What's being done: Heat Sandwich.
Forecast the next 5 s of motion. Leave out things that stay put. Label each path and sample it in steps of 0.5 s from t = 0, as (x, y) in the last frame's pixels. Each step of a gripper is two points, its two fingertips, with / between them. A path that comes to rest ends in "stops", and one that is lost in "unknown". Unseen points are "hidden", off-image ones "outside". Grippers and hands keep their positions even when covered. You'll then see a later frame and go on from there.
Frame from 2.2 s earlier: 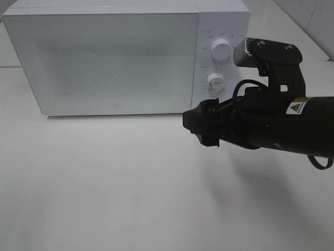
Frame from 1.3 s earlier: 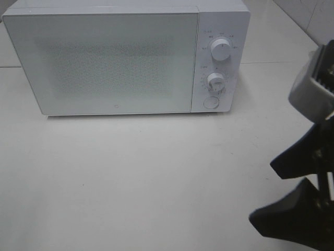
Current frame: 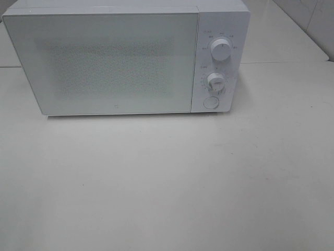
black robot gripper: outside outside outside outside outside outside outside (288, 85)/(293, 82) (244, 115)/(250, 114) (219, 119)/(225, 117) (226, 113)/(232, 112)

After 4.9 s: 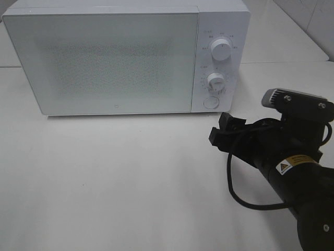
white microwave door: (107, 64) (107, 64) (107, 64) (107, 64) (107, 64) (107, 64) (107, 64) (107, 64) (107, 64) (107, 66) (99, 83)
black robot gripper: (221, 116)/(226, 115) (247, 98)/(254, 104) (243, 119)/(245, 126) (240, 124)/(242, 131) (230, 106)/(231, 113) (213, 102)/(214, 107) (209, 101)/(210, 106) (215, 100)/(216, 106) (211, 99)/(212, 105) stops

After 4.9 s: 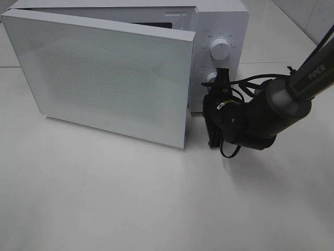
white microwave door: (105, 76) (76, 107) (69, 112) (61, 117) (53, 121) stops
black robot gripper: (209, 99)/(209, 104) (209, 99)/(209, 104) (209, 98)/(209, 104) (209, 98)/(209, 103) (209, 98)/(209, 103) (206, 107)/(208, 112) (209, 120)/(211, 125) (211, 143)/(215, 144) (219, 174)/(224, 167) (251, 167)/(256, 152) (253, 149)/(247, 134)

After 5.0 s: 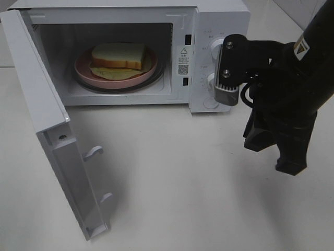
black robot gripper: (253, 149)/(247, 134) (251, 149)/(242, 136) (245, 151)/(235, 119) (237, 152)/(231, 112) (199, 138)/(195, 102) (161, 121)/(162, 89) (139, 105)/(140, 79) (127, 99)/(128, 76) (124, 99)/(126, 77) (121, 98)/(122, 77) (117, 93)/(118, 80)

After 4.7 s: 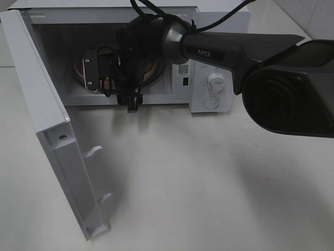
pink plate: (116, 67) (115, 68) (116, 69) (116, 69) (116, 72) (117, 75) (121, 79) (124, 78) (127, 78) (135, 80) (149, 81)
sandwich: (120, 61) (119, 61) (121, 63) (121, 63) (121, 66) (121, 69) (125, 73) (129, 72) (131, 73) (139, 75) (153, 75)
black robot gripper: (119, 97)/(120, 77) (117, 91)/(118, 82) (116, 90)/(116, 86) (117, 91)/(117, 86) (121, 93)/(121, 89) (125, 96)/(125, 92) (134, 101)/(134, 96) (141, 102)/(140, 97) (147, 105)/(146, 99) (157, 109)/(156, 103) (173, 114)/(171, 107)

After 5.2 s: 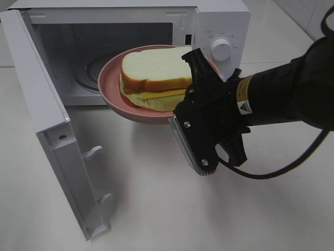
pink plate: (159, 84) (190, 87) (225, 96) (265, 115) (300, 124) (331, 117) (333, 123) hidden hidden hidden hidden
sandwich: (164, 78) (195, 80) (230, 88) (271, 107) (305, 117) (333, 111) (333, 116) hidden hidden hidden hidden
black robot gripper: (184, 118)/(181, 110) (216, 129)/(210, 118) (252, 145)/(244, 131) (289, 168)/(281, 152) (314, 175)/(310, 159) outside outside outside outside outside outside

